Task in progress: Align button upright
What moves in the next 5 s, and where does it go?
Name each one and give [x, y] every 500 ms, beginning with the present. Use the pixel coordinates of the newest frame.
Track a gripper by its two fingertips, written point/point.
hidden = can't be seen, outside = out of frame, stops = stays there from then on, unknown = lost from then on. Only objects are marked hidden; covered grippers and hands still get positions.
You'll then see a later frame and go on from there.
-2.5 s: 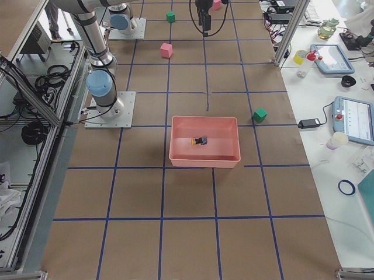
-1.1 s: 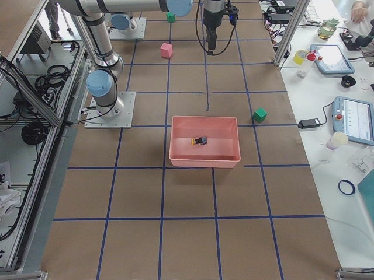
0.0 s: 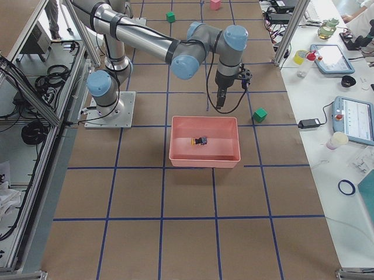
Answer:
robot's right gripper: [219, 99]/[218, 112] [216, 112]/[216, 126] [216, 119]/[216, 133] [215, 124]/[215, 138] [211, 129]/[211, 143] [211, 130]/[212, 144] [211, 132]/[213, 146] [209, 133]/[211, 147] [209, 133]/[211, 147] [207, 133]/[209, 147] [205, 132]/[207, 147]

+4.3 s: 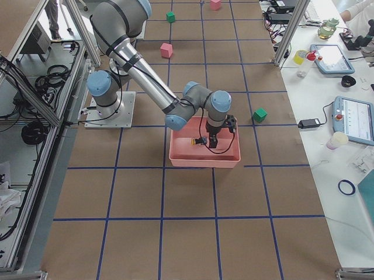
yellow-capped push button: [199, 141] [199, 141] [199, 141] [199, 141] [202, 137] [208, 129] [214, 121] [217, 101] [218, 76] [219, 56] [215, 52]
robot's right gripper: [209, 133]/[210, 148] [205, 132]/[207, 147] [205, 133]/[206, 147] [204, 134]/[206, 147] [204, 138]/[205, 144] [206, 137]/[206, 143] [216, 123]/[217, 130] [229, 94]/[231, 100] [229, 67]/[230, 73] [224, 52]/[224, 57] [217, 48]/[218, 53]

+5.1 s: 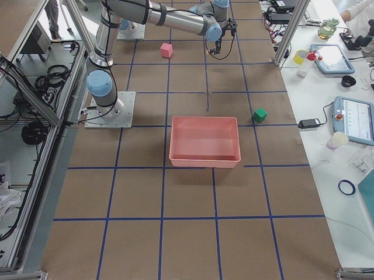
yellow-capped push button: [214, 51] [211, 54] [209, 56] [207, 58] stops
robot's left gripper: outside outside outside outside outside outside outside outside outside [197, 8]/[199, 16] [193, 20]/[194, 28]
robot's right gripper: [217, 49]/[217, 53] [214, 52]/[214, 57] [211, 55]/[211, 59] [210, 56]/[210, 61] [209, 56]/[209, 61] [210, 49]/[210, 58] [209, 39]/[211, 50] [202, 37]/[203, 49] [193, 33]/[195, 45] [196, 31]/[198, 42] [198, 31]/[198, 42]

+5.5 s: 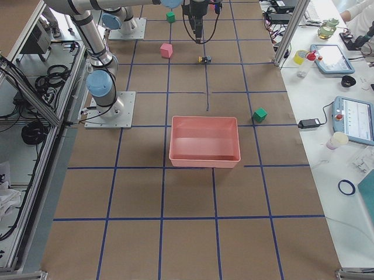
robot's left gripper: [193, 26]/[195, 34] [194, 31]/[197, 38] [195, 38]/[199, 45] [201, 49]/[204, 56] [201, 55]/[202, 64] [200, 58]/[200, 64] [203, 55]/[204, 59] [204, 47]/[206, 51] [197, 51]/[202, 53] [200, 54]/[206, 56] [201, 57]/[207, 58]

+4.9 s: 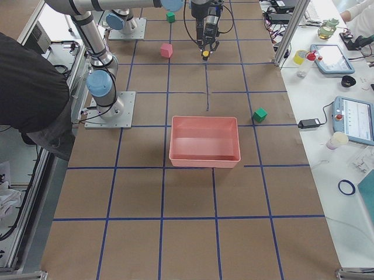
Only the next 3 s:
robot's left gripper: [201, 57]/[207, 58] [200, 58]/[207, 59] [203, 47]/[216, 49] [201, 20]/[214, 22] outside outside outside

